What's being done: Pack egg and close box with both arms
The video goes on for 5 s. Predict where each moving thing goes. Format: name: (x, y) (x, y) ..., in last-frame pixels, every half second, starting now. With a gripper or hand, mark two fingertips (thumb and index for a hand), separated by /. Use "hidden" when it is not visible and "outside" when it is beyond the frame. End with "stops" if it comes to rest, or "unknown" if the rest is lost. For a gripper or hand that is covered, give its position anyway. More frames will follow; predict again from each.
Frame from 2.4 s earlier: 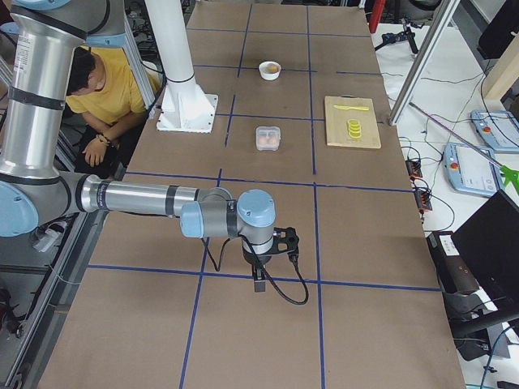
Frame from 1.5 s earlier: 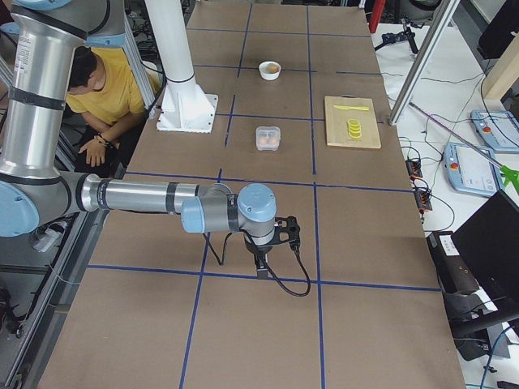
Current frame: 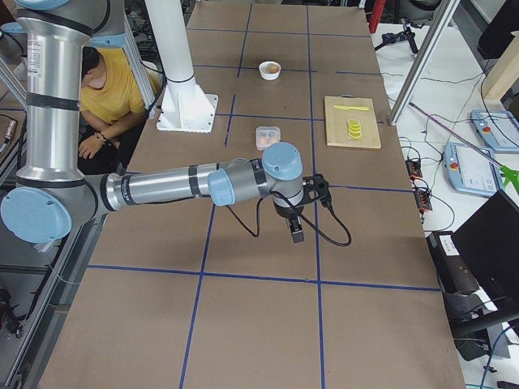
robot's left gripper: outside (312, 2)/(303, 8) (299, 20)/(291, 25) (283, 44)/(276, 49) (276, 60)/(271, 65) (274, 65)/(269, 70) (272, 67)/(267, 72) (272, 68)/(267, 72) (273, 70)/(268, 75) stops
robot's right gripper: (288, 212)/(297, 238) (291, 202)/(301, 227) (290, 202)/(300, 227) (289, 203)/(299, 228) stops

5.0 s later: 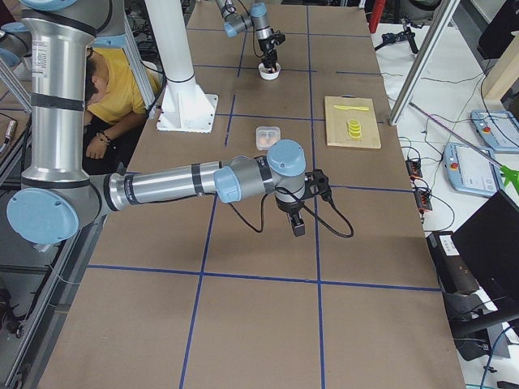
brown egg: (272, 69) (277, 64) (283, 63) (290, 71) (283, 92) (276, 105) (270, 116) (264, 127) (263, 129) stops
hand on the right: (87, 149)/(88, 157) (93, 148)/(99, 156) (98, 147)/(108, 155) (103, 147)/(112, 155) (105, 146)/(113, 154) (104, 147)/(111, 154) (103, 147)/(108, 155) stops
robot's left gripper: (274, 72)/(270, 76) (277, 68)/(273, 71) (289, 63)/(284, 66) (296, 72)/(289, 74) (288, 93)/(281, 95) (280, 116)/(271, 118) (274, 127)/(266, 130) (268, 130)/(260, 133) (267, 130)/(259, 133) (268, 129)/(257, 132) (270, 126)/(257, 130)

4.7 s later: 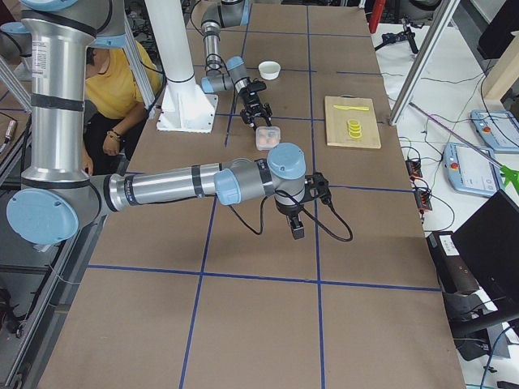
hand on the right: (104, 148)/(107, 156) (100, 146)/(103, 154) (96, 144)/(99, 152) (93, 142)/(94, 151) (91, 142)/(93, 150) (90, 142)/(92, 150) (90, 142)/(91, 150) (91, 142)/(92, 149) outside outside outside
robot's left gripper: (269, 128)/(256, 132) (273, 122)/(259, 126) (283, 106)/(268, 112) (298, 73)/(286, 81) (322, 30)/(312, 40) (318, 2)/(312, 14) outside/(297, 3) outside outside stops
robot's right gripper: (287, 209)/(296, 234) (287, 209)/(296, 234) (287, 209)/(296, 234) (287, 211)/(295, 236) (287, 217)/(295, 243) (282, 228)/(288, 254) (279, 234)/(284, 260) (280, 229)/(285, 255) (284, 197)/(289, 219) (281, 177)/(284, 193) (267, 160)/(267, 162)

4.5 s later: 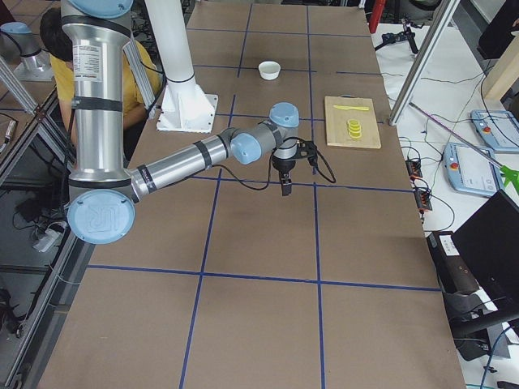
robot's right gripper: (281, 177)/(285, 195) (268, 162)/(269, 165) (259, 136)/(259, 136) (261, 122)/(261, 122) (271, 142)/(271, 142) (286, 181)/(286, 181) (295, 237)/(295, 237) (284, 266)/(286, 275) (270, 266)/(274, 294) stops

